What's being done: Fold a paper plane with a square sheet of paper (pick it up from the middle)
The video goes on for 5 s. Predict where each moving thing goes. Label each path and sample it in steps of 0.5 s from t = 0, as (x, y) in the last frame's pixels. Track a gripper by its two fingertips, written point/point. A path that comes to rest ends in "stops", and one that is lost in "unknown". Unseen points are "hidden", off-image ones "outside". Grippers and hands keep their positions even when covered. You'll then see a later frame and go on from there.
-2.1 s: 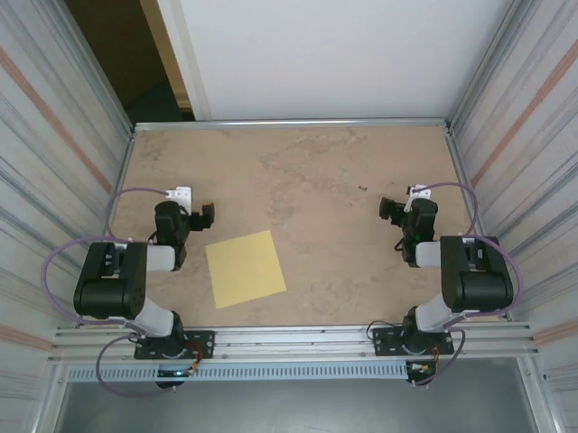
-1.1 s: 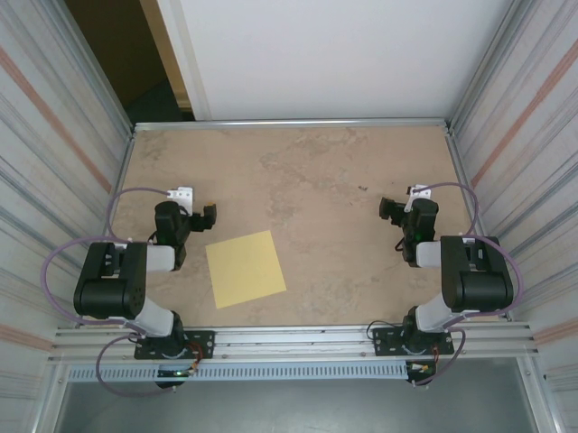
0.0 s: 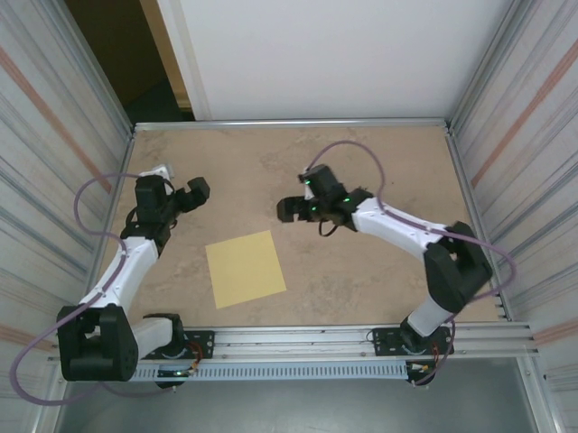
yellow square paper sheet: (245, 269) (247, 266) (261, 247) (286, 218) (286, 218) (285, 217) (285, 217) (282, 213) (279, 212) (280, 211) (278, 199)
robot's left gripper: (175, 195)/(202, 184) (179, 199)/(205, 187) (188, 199)/(213, 187) (240, 200)/(263, 194) (262, 209)/(284, 204) (265, 214)/(287, 208) (265, 215)/(288, 207) (266, 215)/(287, 207) (266, 215)/(286, 208) (269, 219)/(282, 215) (273, 201)/(280, 199)
robot's right gripper: (282, 211)/(309, 208) (248, 243)/(266, 238) (269, 222)/(287, 221) (301, 195)/(318, 197) (308, 205)/(318, 211) (306, 213)/(315, 217) (306, 213)/(314, 217) (299, 211)/(306, 215) (292, 210)/(299, 214) (291, 210)/(298, 214) (312, 191)/(325, 201)

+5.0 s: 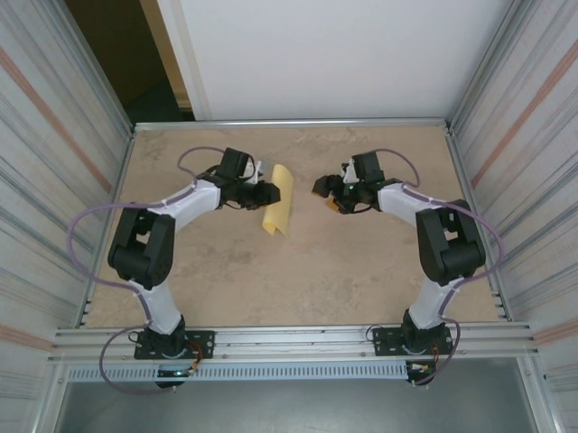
yellow square paper sheet: (278, 199) (286, 171) (289, 168) (291, 170) (296, 181) (321, 202) (303, 217) (299, 221) (301, 222) stops
robot's left gripper: (273, 202)/(280, 199) (283, 173)/(287, 169) (285, 169)/(287, 165) (281, 172)/(283, 168) (271, 191)/(280, 179) (248, 213)/(264, 199) (242, 230)/(261, 216) (261, 235)/(279, 225) (281, 227)/(296, 220) (286, 224)/(298, 219) (289, 226)/(298, 224)
robot's right gripper: (312, 192)/(325, 202) (303, 172)/(314, 184) (296, 162)/(302, 173) (303, 166)/(305, 170) (311, 177)/(311, 177) (326, 186)/(327, 187) (294, 210)/(295, 210) (301, 224)/(302, 224) (304, 216)/(304, 216) (306, 217)/(306, 218) (307, 219)/(315, 225)

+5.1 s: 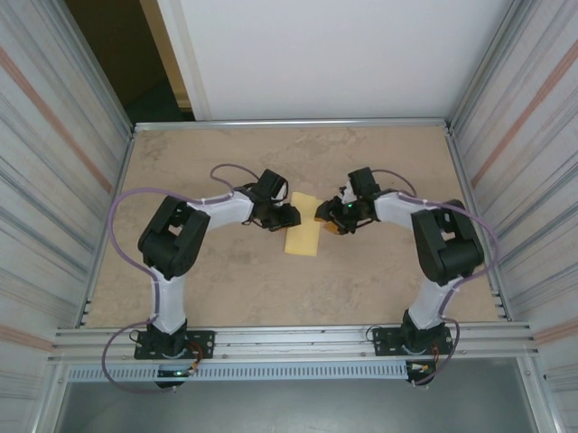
robot's left gripper: (289, 227)/(298, 224) (289, 228)/(299, 227) (288, 230)/(299, 231) (288, 231)/(299, 232) (288, 231)/(300, 232) (287, 231)/(299, 232) (287, 231)/(299, 232) (287, 231)/(299, 232) (283, 221)/(297, 220) (308, 222)/(311, 222) (307, 230)/(307, 230)
robot's right gripper: (315, 218)/(325, 226) (336, 216)/(346, 225) (337, 220)/(346, 228) (336, 220)/(346, 228) (336, 220)/(345, 228) (319, 222)/(321, 223) (310, 223)/(311, 224) (312, 228)/(313, 229) stops

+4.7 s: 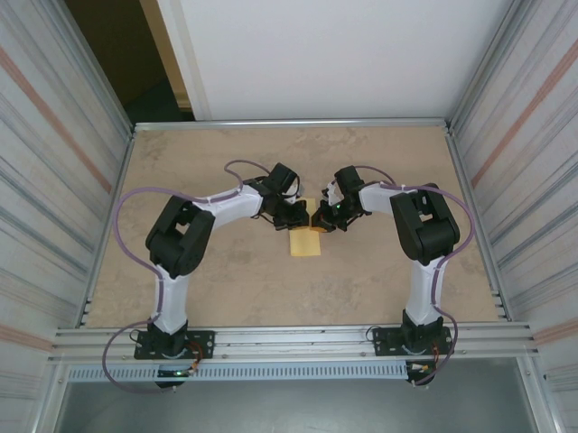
robot's left gripper: (307, 226)/(308, 226) (306, 230)/(307, 230) (301, 230)/(302, 230) (278, 228)/(278, 227) (305, 229)/(306, 229) (283, 223)/(284, 222) (303, 223)/(304, 222) (288, 216)/(289, 215) (290, 210)/(291, 209) (293, 211)/(294, 210) (276, 200)/(276, 200)

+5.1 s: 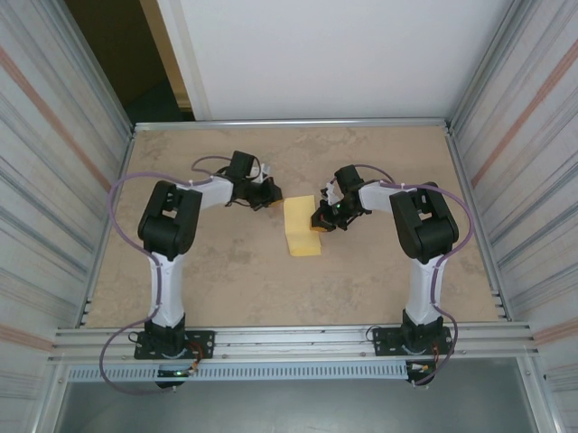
robot's left gripper: (283, 200)/(284, 199) (293, 201)/(294, 201) (273, 189)/(274, 189) (306, 227)/(306, 227) (297, 243)/(298, 242) (284, 240)/(285, 239) (295, 236)/(295, 235) (297, 241)/(298, 240) (291, 255)/(292, 254) (285, 247)/(287, 246) (293, 229)/(298, 226)
robot's right gripper: (312, 230)/(313, 230) (312, 230)/(313, 230) (312, 230)/(313, 230) (312, 230)/(313, 230) (312, 230)/(312, 231) (312, 230)/(312, 231) (312, 230)/(312, 231) (312, 230)/(312, 231) (312, 230)/(312, 231) (309, 227)/(310, 227) (321, 226)/(337, 233)

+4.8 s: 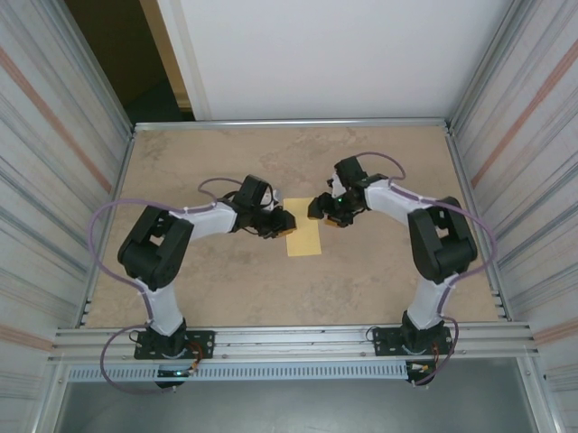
robot's left gripper: (292, 230)/(296, 228) (288, 225)/(293, 222) (285, 227)/(290, 223) (285, 227)/(290, 223) (285, 227)/(290, 223) (286, 228)/(290, 224) (286, 228)/(290, 224) (287, 227)/(291, 224) (289, 226)/(291, 225) (293, 216)/(296, 214) (294, 218)/(295, 218)
robot's right gripper: (311, 217)/(325, 222) (319, 235)/(334, 242) (314, 239)/(327, 245) (312, 245)/(323, 250) (311, 245)/(320, 249) (314, 243)/(319, 246) (318, 244)/(319, 245) (312, 241)/(312, 241) (299, 229)/(299, 229) stops

